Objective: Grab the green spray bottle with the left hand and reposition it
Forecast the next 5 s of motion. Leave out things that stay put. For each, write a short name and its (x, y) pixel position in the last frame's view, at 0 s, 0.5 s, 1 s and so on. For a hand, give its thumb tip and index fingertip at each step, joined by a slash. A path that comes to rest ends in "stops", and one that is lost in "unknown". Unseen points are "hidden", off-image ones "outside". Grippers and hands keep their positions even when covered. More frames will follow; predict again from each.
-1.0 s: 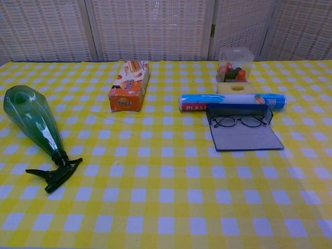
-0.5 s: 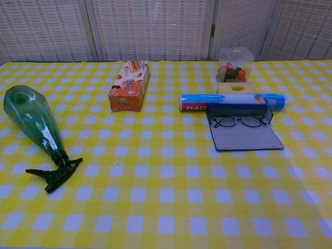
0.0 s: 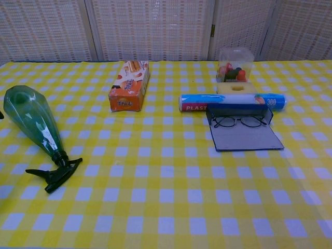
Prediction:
green spray bottle: (39, 131) (39, 131) (39, 131) (39, 131) (39, 131) (39, 131) (41, 128) (50, 104) (46, 75) (35, 77) (28, 87)
left robot hand: (0, 148)/(2, 118) (32, 153)/(46, 124) (46, 152)/(61, 125) (47, 154)/(62, 130) (47, 161)/(64, 137) (48, 159)/(61, 141) (51, 150)/(60, 134) (41, 120)/(59, 95) (29, 71)/(33, 48) (15, 62)/(18, 43) (5, 57)/(8, 43)

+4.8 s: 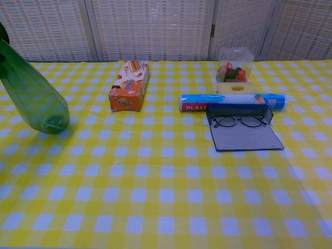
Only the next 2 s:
green spray bottle: (26, 86) (30, 89) (28, 93) (31, 90) (32, 90)
left robot hand: (5, 59)/(8, 44) (4, 53)/(8, 43) (5, 56)/(9, 47) (3, 52)/(11, 42) outside

